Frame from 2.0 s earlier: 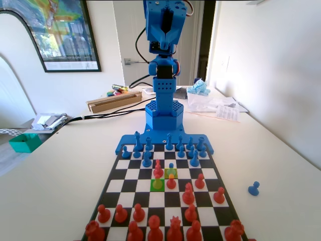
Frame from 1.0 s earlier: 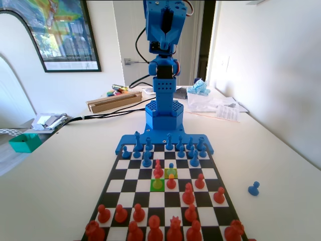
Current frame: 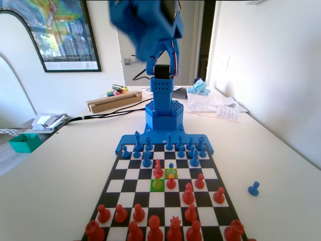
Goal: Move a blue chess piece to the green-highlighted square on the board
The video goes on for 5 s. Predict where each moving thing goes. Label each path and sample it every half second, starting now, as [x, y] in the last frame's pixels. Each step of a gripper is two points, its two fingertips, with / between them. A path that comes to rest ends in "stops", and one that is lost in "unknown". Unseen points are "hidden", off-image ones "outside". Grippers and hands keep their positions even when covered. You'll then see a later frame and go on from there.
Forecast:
gripper: [137, 86]/[137, 86] [124, 149]/[124, 149] [136, 176]/[143, 183] [144, 179]/[151, 185] [145, 187]/[152, 193] [146, 193]/[154, 198] [151, 194]/[159, 199] [153, 194]/[160, 198] [153, 193]/[159, 196] [153, 189]/[159, 192] [151, 185]/[157, 188]

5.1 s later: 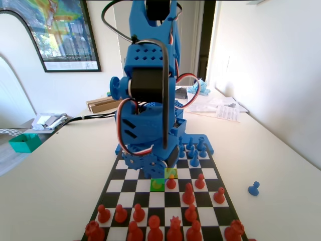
red pawn: [156, 182] [152, 183] [115, 175] [81, 169] [88, 178] stops
gripper: [151, 186]/[156, 189] [148, 191]/[149, 192] [125, 184]/[125, 185] [80, 176]/[81, 177] [85, 183]/[86, 184] [92, 180]/[96, 188] [119, 160]/[127, 165] [167, 158]/[176, 161] [174, 171]/[182, 175] [170, 175]/[177, 178] [168, 178]/[175, 181]

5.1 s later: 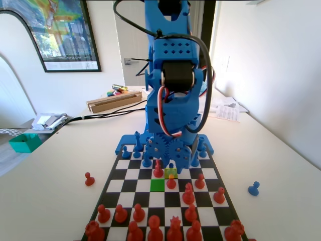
blue pawn: [171, 170] [171, 170] [168, 168] [165, 166] [162, 172] [159, 182] [158, 186] [158, 184] stops
gripper: [169, 178]/[175, 181] [168, 179]/[173, 181] [168, 180]/[169, 180] [167, 169]/[169, 170] [151, 180]/[152, 180] [152, 194]/[153, 194] [157, 192]/[158, 193] [157, 191]/[158, 192] [155, 190]/[156, 190] [155, 188]/[161, 192] [148, 181]/[156, 185]

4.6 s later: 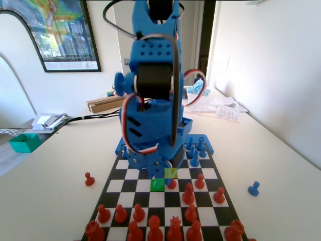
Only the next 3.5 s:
gripper: [155, 188]/[161, 192] [148, 173]/[156, 176] [146, 99]/[153, 99] [162, 80]/[163, 80] [166, 73]/[166, 73] [162, 64]/[162, 64] stops

